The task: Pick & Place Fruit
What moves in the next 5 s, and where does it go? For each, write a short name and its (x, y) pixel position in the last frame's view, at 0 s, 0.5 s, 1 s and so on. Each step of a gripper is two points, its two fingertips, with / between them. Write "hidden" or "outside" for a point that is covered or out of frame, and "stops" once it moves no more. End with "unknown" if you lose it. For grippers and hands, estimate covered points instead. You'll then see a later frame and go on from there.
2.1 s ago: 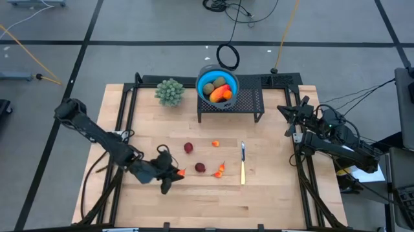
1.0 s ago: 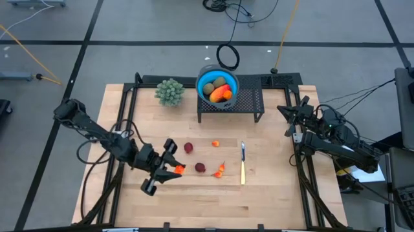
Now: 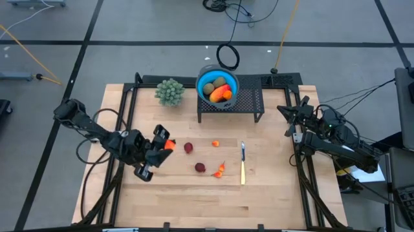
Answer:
small red-orange pear: (169, 145) (188, 140) (195, 130) (202, 121) (199, 111) (195, 93) (204, 85) (210, 86) stops
robot's left gripper: (175, 144)/(172, 150) (193, 139)/(192, 144) (204, 132)/(206, 135) (204, 120)/(206, 123) (202, 112)/(203, 114) (192, 90)/(195, 93) (205, 82)/(208, 86) (211, 89)/(213, 92) (212, 91)/(214, 94) stops

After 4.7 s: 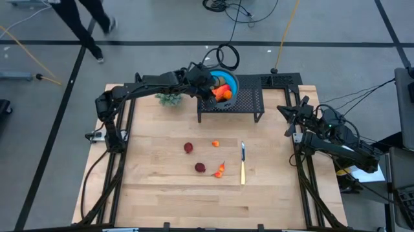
robot's left gripper: (213, 92)/(215, 96) (212, 91)/(216, 97) (212, 89)/(217, 96) (212, 83)/(217, 90) (212, 85)/(217, 92) (216, 97)/(219, 103) (220, 108)/(221, 108) (222, 113)/(222, 113) (224, 124)/(224, 124) (222, 127)/(222, 127) (206, 127)/(206, 128)

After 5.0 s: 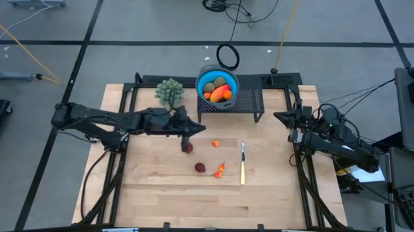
robot's left gripper: (206, 127)/(206, 128) (186, 128)/(186, 128) (170, 126)/(170, 126) (164, 127)/(164, 127) (164, 127)/(164, 128) (164, 127)/(164, 128) (164, 131)/(164, 131) (164, 133)/(164, 134) stops
robot's right gripper: (274, 113)/(274, 113) (265, 112)/(265, 112) (261, 113)/(261, 113) (251, 127)/(251, 127) (244, 143)/(244, 143) (233, 157)/(233, 157) (225, 163)/(225, 163) (217, 165)/(217, 165) (214, 167)/(214, 167) (224, 166)/(223, 165) (224, 166)/(220, 160)

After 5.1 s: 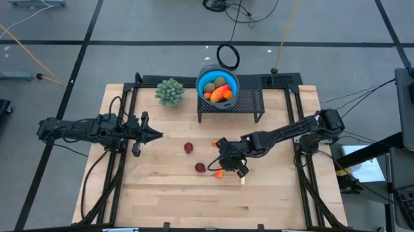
small yellow-orange pear: hidden (221, 168) (221, 168) (220, 167) (220, 166) (219, 162) (218, 155) (217, 148) (221, 147) (235, 154) (225, 140)
robot's right gripper: (223, 166)/(219, 159) (224, 170)/(218, 162) (222, 171)/(215, 163) (222, 171)/(215, 164) (221, 170)/(216, 165) (220, 169)/(217, 165) (218, 161)/(216, 157) (216, 147)/(215, 143) (223, 149)/(220, 143) (242, 156)/(237, 151) (231, 146)/(227, 141)

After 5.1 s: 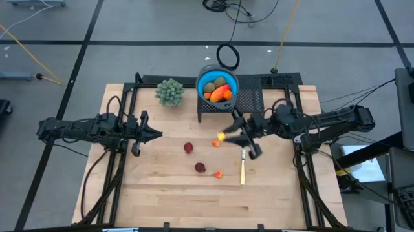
small yellow-orange pear: (221, 136) (224, 117) (226, 99) (228, 80) (223, 86) (220, 91) (219, 94) (219, 96) (219, 99) stops
robot's right gripper: (224, 137)/(222, 131) (220, 102)/(222, 98) (225, 87)/(227, 83) (228, 81)/(230, 77) (222, 86)/(223, 82) (219, 90)/(220, 87) (218, 93)/(219, 89) (218, 93)/(220, 90) (219, 95)/(220, 90) (223, 93)/(224, 89) (234, 96)/(234, 95)

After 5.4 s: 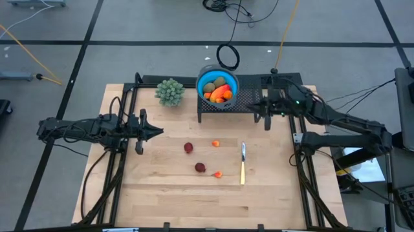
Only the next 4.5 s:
robot's left gripper: (164, 131)/(164, 132) (164, 130)/(164, 131) (170, 128)/(170, 129) (182, 133)/(182, 133) (190, 138)/(191, 139) (194, 144)/(195, 144) (195, 142)/(195, 142) (188, 144)/(189, 144) stops
robot's right gripper: (246, 105)/(246, 105) (258, 112)/(258, 112) (270, 117)/(270, 117) (274, 118)/(274, 118) (273, 119)/(273, 119) (268, 117)/(268, 117) stops

